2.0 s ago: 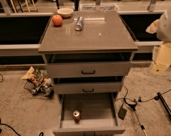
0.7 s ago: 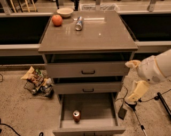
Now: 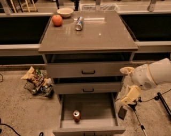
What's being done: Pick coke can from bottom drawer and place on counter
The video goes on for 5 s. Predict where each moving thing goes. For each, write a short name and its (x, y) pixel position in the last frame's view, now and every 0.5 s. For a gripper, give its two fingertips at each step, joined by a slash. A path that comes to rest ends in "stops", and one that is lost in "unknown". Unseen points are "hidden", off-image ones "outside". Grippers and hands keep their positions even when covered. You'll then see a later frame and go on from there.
robot gripper with yellow fingers: (120, 70)/(121, 104) (119, 73)/(119, 106) (114, 80)/(114, 112) (108, 88)/(110, 117) (106, 89)/(108, 117) (102, 93)/(104, 119) (98, 97)/(101, 121) (95, 98)/(98, 121) (93, 99)/(95, 122) (90, 100)/(92, 122) (87, 101)/(89, 122)

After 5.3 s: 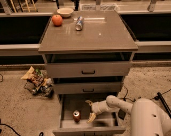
red coke can: (77, 116) (77, 116) (77, 116) (77, 116) (77, 116) (77, 116) (78, 115) (80, 113) (81, 112) (82, 108) (84, 105)
robot gripper with yellow fingers: (85, 101)/(87, 122) (82, 103)/(84, 124) (79, 104)/(81, 125) (77, 106)/(79, 124) (75, 110)/(75, 120) (74, 111)/(75, 120) (75, 111)/(77, 119) (77, 109)/(79, 118) (77, 108)/(79, 117) (79, 104)/(81, 113) (79, 101)/(83, 111)

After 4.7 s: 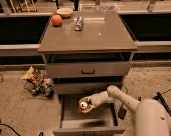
red coke can: (83, 107) (84, 105) (87, 98) (90, 89) (91, 84) (92, 79) (92, 74) (92, 68) (91, 67) (98, 53) (101, 45)
robot gripper with yellow fingers: (79, 103)/(82, 112) (79, 101)/(83, 111) (82, 93)/(86, 104) (85, 83)/(89, 94) (86, 78)/(90, 89) (87, 72)/(90, 83) (87, 66)/(90, 78) (86, 61)/(90, 73) (84, 61)/(89, 73) (91, 46)/(95, 58) (95, 37)/(97, 49)

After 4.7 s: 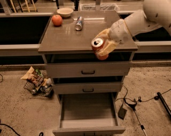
red coke can: (100, 49) (101, 43) (102, 37) (101, 32) (100, 29) (99, 29) (97, 29) stops
robot gripper with yellow fingers: (94, 41)/(97, 54) (95, 35)/(97, 47) (97, 29)/(98, 40) (97, 24)/(97, 33) (96, 22)/(95, 30) (95, 22)/(94, 29) (94, 22)/(92, 29) (93, 22)/(92, 29) (93, 22)/(92, 29) (95, 21)/(92, 31) (102, 18)/(93, 34)

